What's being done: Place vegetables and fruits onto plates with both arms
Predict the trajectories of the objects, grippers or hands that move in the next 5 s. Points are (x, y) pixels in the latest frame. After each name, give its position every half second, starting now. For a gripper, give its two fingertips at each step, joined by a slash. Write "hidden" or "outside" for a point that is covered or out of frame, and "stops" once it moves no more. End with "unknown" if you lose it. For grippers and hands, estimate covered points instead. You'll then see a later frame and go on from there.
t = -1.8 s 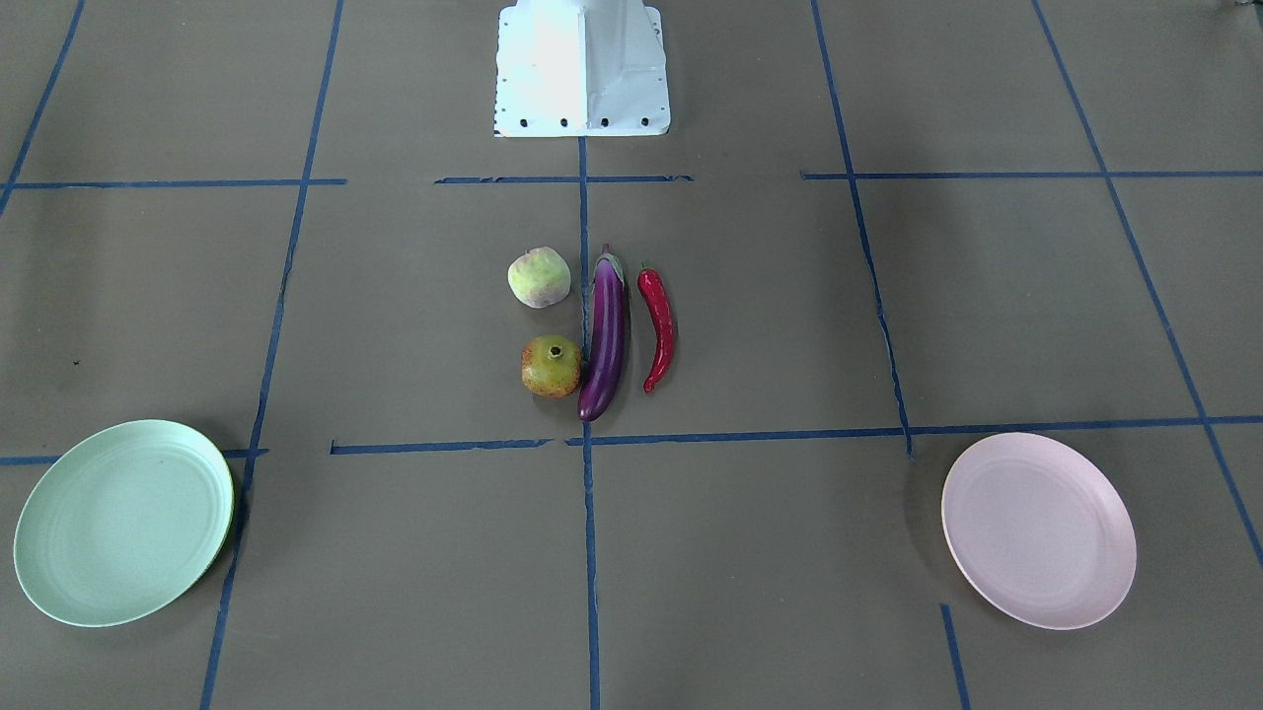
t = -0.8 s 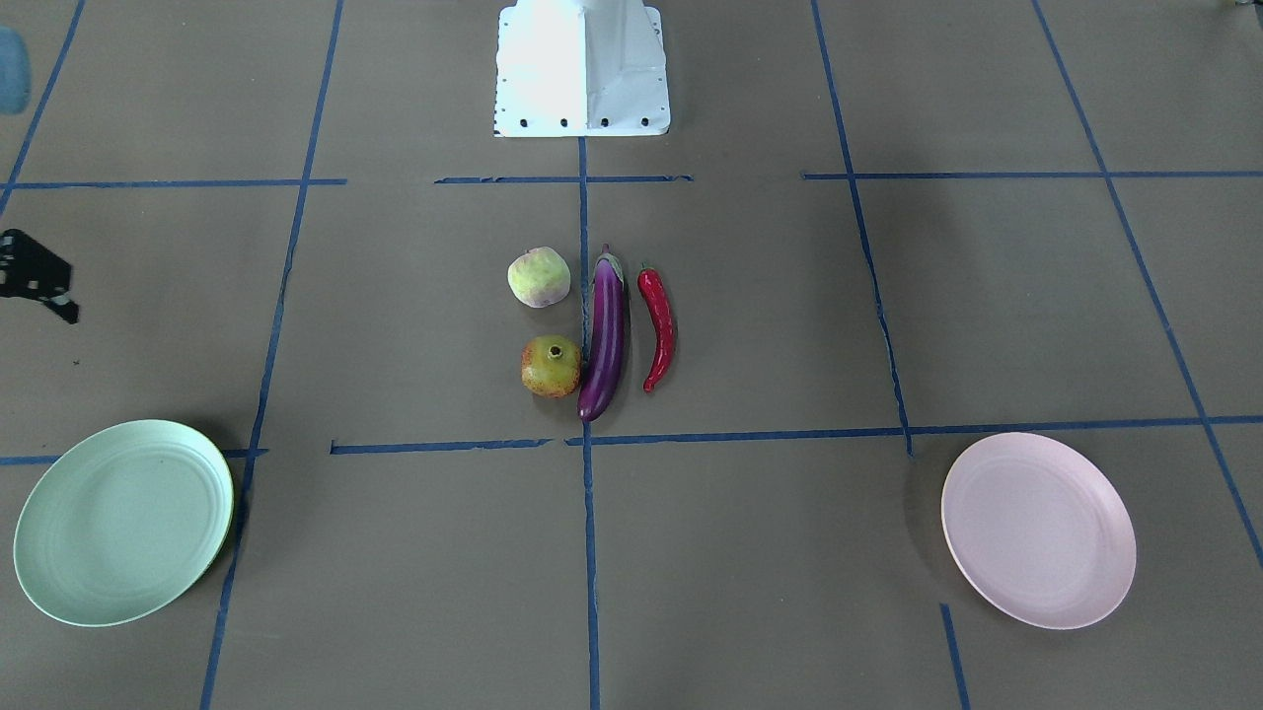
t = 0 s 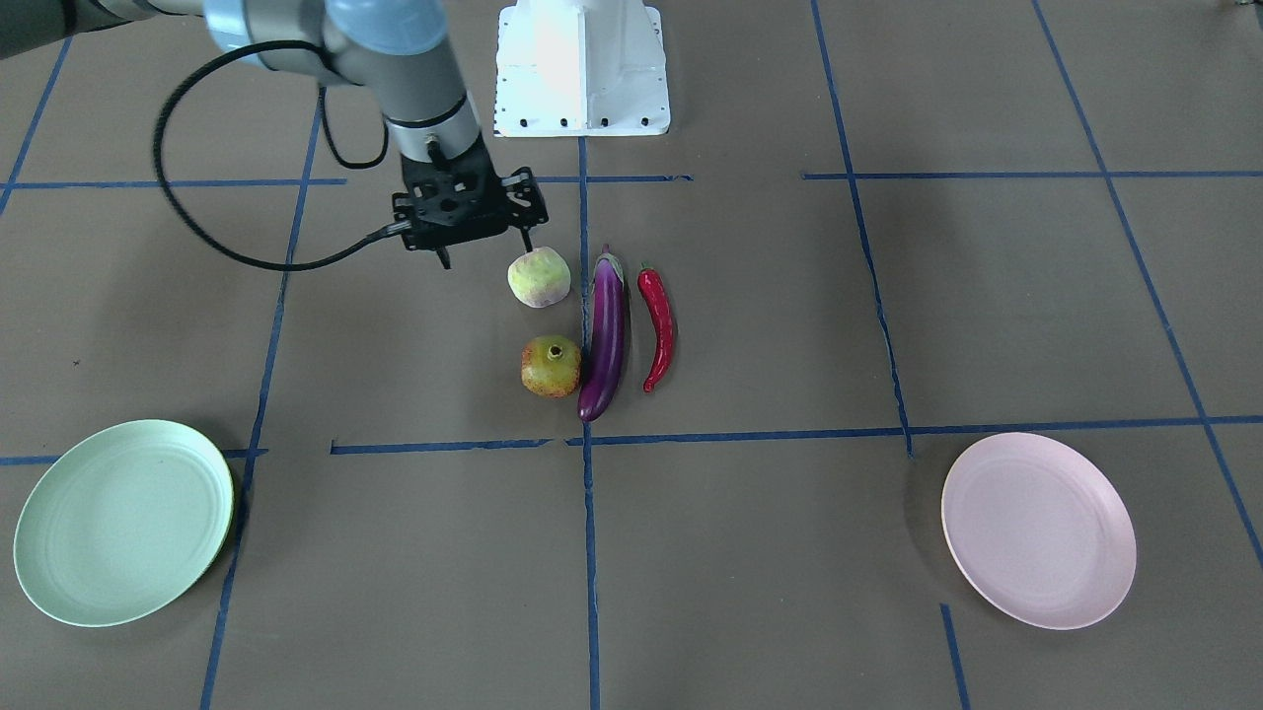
pale green round fruit: (539, 278) (539, 279) (540, 279) (541, 280) (501, 284) (383, 348) (191, 470) (144, 493) (127, 495) (111, 497) (111, 497)
robot's right gripper: (525, 251)/(451, 266) (582, 255)/(511, 267) (574, 269)/(507, 279) (574, 278)/(512, 289) (561, 275)/(500, 284) (430, 326)/(356, 342) (229, 456)/(149, 485) (152, 494)/(79, 525) (148, 487)/(63, 521) (208, 468)/(119, 499) (456, 384)/(373, 401)

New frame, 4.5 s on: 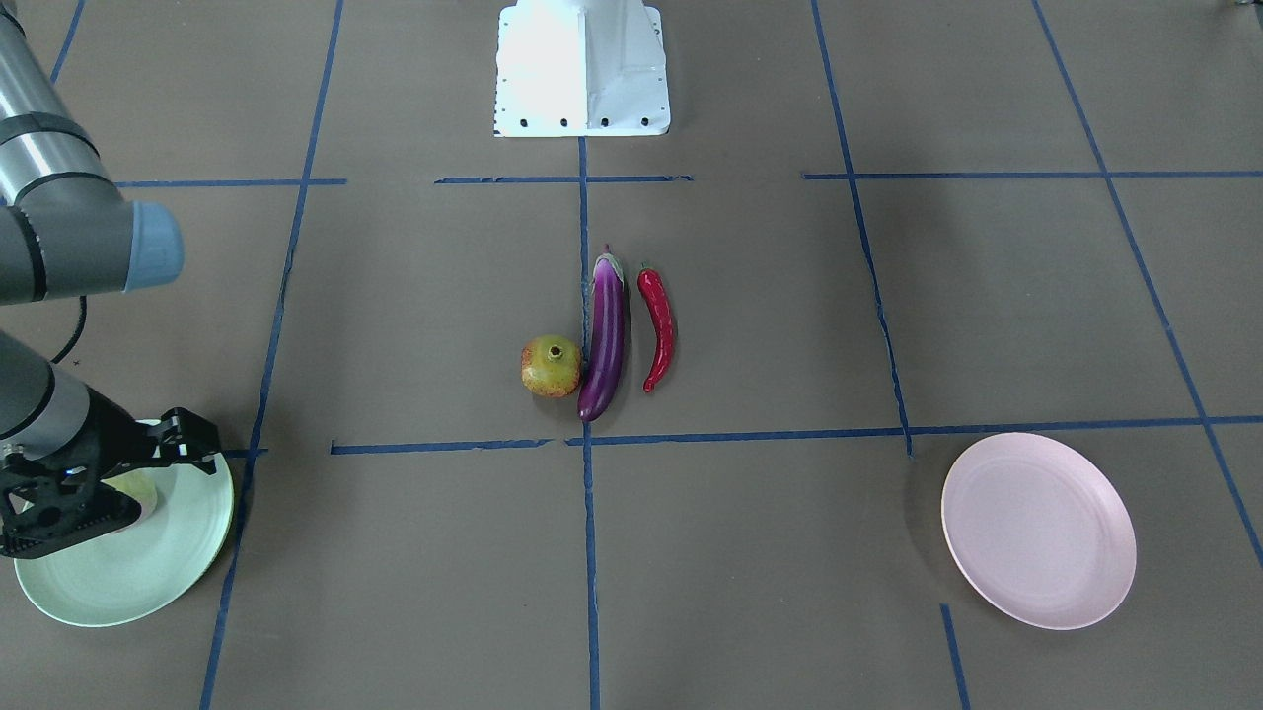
yellow-red pomegranate: (551, 367) (551, 367) (551, 367) (551, 367) (551, 367) (552, 367) (554, 367) (475, 412) (363, 465) (156, 507) (179, 502)
robot's right gripper: (206, 469)/(116, 501) (451, 386)/(368, 403) (596, 330)/(521, 338) (610, 343)/(538, 351) (591, 348)/(520, 359) (585, 351)/(515, 361) (582, 355)/(521, 364) (572, 372)/(510, 379) (396, 448)/(322, 466) (195, 482)/(119, 511) (207, 479)/(138, 506)

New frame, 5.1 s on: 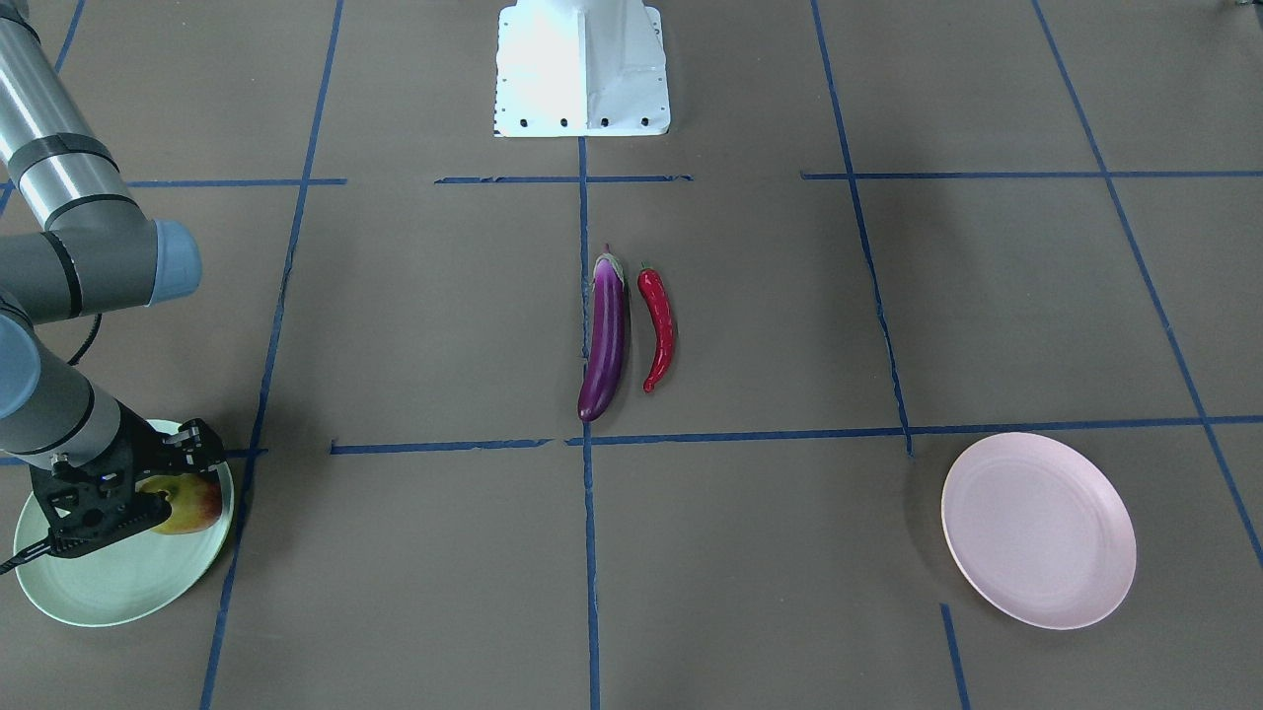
purple eggplant: (604, 337) (604, 337) (604, 337) (604, 337) (604, 337) (604, 337) (604, 337) (604, 337) (600, 341) (714, 394) (915, 482)
robot's left gripper: outside outside outside/(1256, 262) (1168, 302)/(1088, 281) (957, 306)/(883, 286) (780, 303)/(707, 296) (660, 305)/(589, 305) (638, 308)/(573, 310) (614, 319)/(582, 320) (645, 353)/(622, 355) (883, 439)/(861, 447)
robot's right gripper: (210, 478)/(142, 505) (223, 475)/(137, 509) (123, 460)/(17, 496) outside outside outside stops

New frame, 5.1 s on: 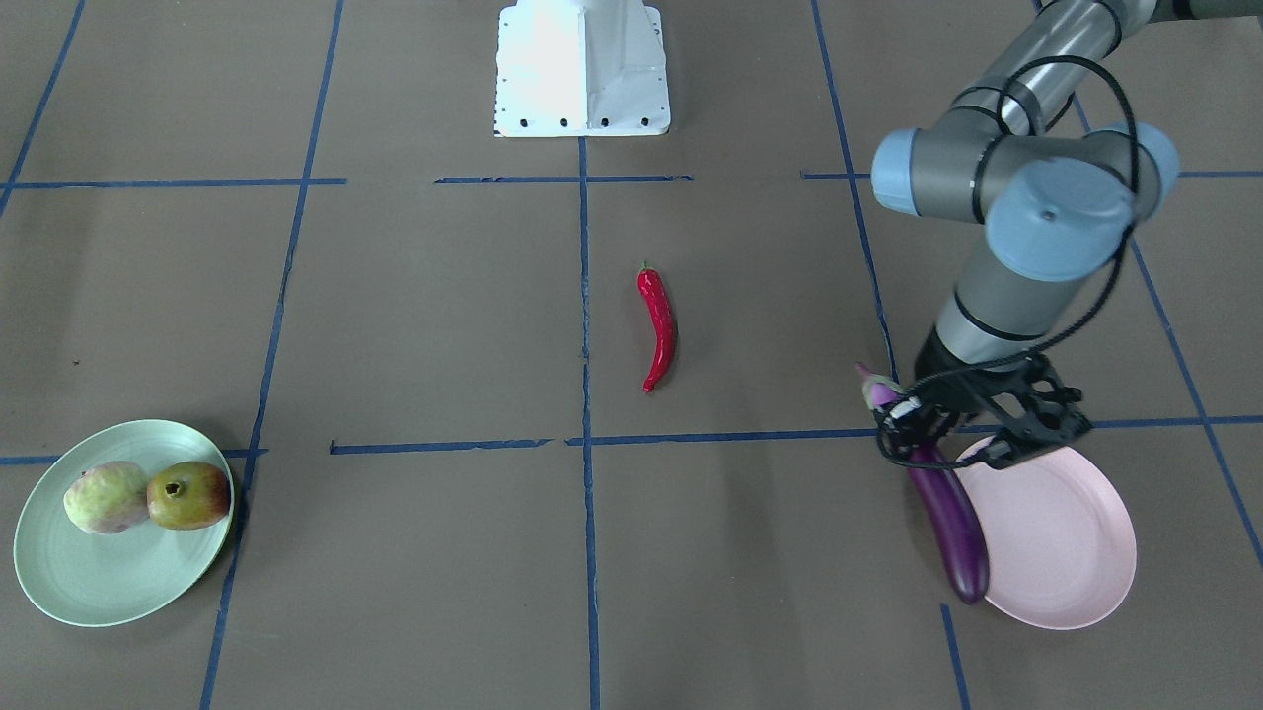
purple eggplant: (935, 491) (993, 508) (1051, 525) (1081, 534) stops
red chili pepper: (659, 327) (659, 327) (659, 327) (659, 327) (659, 327) (659, 327) (665, 333) (681, 347) (882, 448) (1000, 512) (1044, 542)
robot's left gripper: (909, 447)/(887, 455) (1067, 517)/(1044, 523) (1081, 494)/(1036, 500) (1049, 449)/(977, 456) (838, 355)/(769, 360) (702, 285)/(638, 293) (681, 287)/(638, 294) (686, 310)/(665, 314) (860, 393)/(839, 401) (1039, 466)/(1015, 474) (1056, 483)/(1009, 495)

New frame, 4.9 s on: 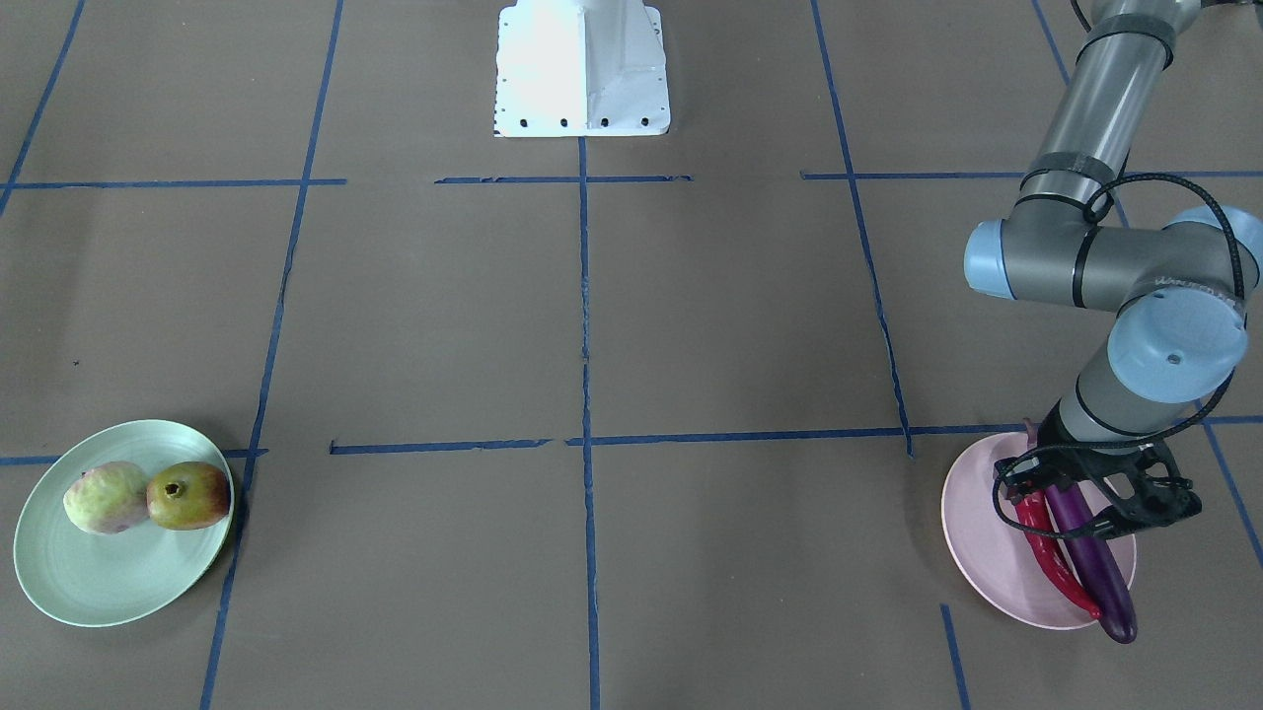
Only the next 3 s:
robot's left gripper: (1055, 485)/(1016, 496) (1098, 447)/(1021, 451) (1258, 355)/(1168, 347) outside outside stops

